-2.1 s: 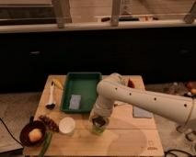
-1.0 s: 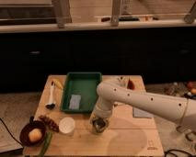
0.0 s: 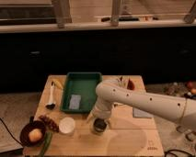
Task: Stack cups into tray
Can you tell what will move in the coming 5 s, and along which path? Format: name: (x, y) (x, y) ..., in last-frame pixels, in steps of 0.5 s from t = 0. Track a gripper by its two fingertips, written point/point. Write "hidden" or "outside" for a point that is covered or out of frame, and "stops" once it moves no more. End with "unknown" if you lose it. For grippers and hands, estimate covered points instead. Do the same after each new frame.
robot's right gripper: (109, 129)/(86, 125) (108, 129)/(86, 124) (108, 127)/(86, 121) (109, 126)/(88, 119) (112, 131)/(91, 122) (113, 132)/(93, 123) (115, 133)/(95, 124) (116, 133)/(96, 124) (118, 134)/(98, 124) (119, 134)/(99, 124) (120, 133)/(100, 123)

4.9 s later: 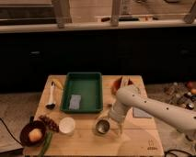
robot's right gripper: (120, 134)/(100, 123) (117, 131)/(97, 121) (112, 129)/(93, 120) (113, 132)/(93, 123) (113, 134)/(93, 126) (113, 136)/(92, 127) (107, 136)/(95, 131) (102, 134)/(100, 133) stops

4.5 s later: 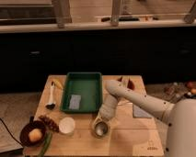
robot's right gripper: (101, 134)/(100, 133) (102, 134)/(100, 133) (102, 134)/(100, 133) (105, 136)/(97, 132) (111, 137)/(91, 129) (112, 134)/(91, 126) (111, 132)/(91, 124) (111, 134)/(91, 126) (111, 135)/(91, 127) (111, 136)/(90, 128) (107, 137)/(94, 132)

